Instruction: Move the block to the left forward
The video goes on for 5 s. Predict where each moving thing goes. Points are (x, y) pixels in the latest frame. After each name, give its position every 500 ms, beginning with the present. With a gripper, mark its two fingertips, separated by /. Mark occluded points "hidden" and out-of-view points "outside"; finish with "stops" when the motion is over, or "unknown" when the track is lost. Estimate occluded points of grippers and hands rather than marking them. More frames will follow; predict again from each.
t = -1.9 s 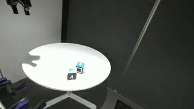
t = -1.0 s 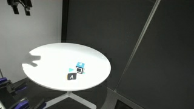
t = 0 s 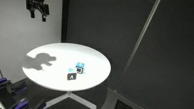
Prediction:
gripper: (43, 21)/(33, 18) (56, 29)/(47, 25) (66, 40)/(59, 37) (70, 49)/(64, 45) (72, 48)/(66, 45) (72, 49)/(66, 45) (76, 53)/(69, 49) (81, 57)/(74, 53) (83, 60)/(76, 56) (83, 63)/(76, 60) (84, 65)/(76, 62)

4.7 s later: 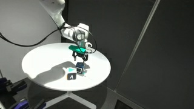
blue-topped patterned soft block: (80, 68) (80, 68) (80, 68) (80, 68) (80, 68) (80, 68) (80, 68) (81, 68) (81, 66) (80, 63) (75, 60)
gripper: (83, 64)/(76, 61) (84, 65)/(76, 62) (84, 65)/(77, 62) (85, 66)/(77, 63) (85, 66)/(77, 64) (85, 67)/(77, 65) (85, 67)/(77, 65) (83, 67)/(79, 66) (82, 64)/(82, 64) (82, 60)/(81, 60) (76, 57)/(76, 57)

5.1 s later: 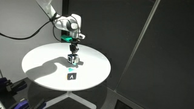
blue-topped patterned soft block: (73, 59) (65, 56) (60, 56) (59, 56) (58, 57) (55, 58) (52, 57) (50, 58) (49, 60) (49, 62) (49, 62)
gripper: (74, 56)/(73, 56) (65, 53)/(64, 53) (59, 53)/(59, 53) (59, 54)/(59, 54) (59, 54)/(58, 54) (55, 56)/(55, 55) (51, 55)/(51, 55) (49, 55)/(48, 55) (48, 58)/(48, 58) (48, 60)/(48, 58) (47, 60)/(47, 56)

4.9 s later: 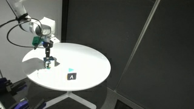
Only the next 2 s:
gripper: (47, 60)/(47, 56) (48, 59)/(46, 55) (53, 57)/(49, 53) (56, 54)/(50, 50) (54, 51)/(48, 47)

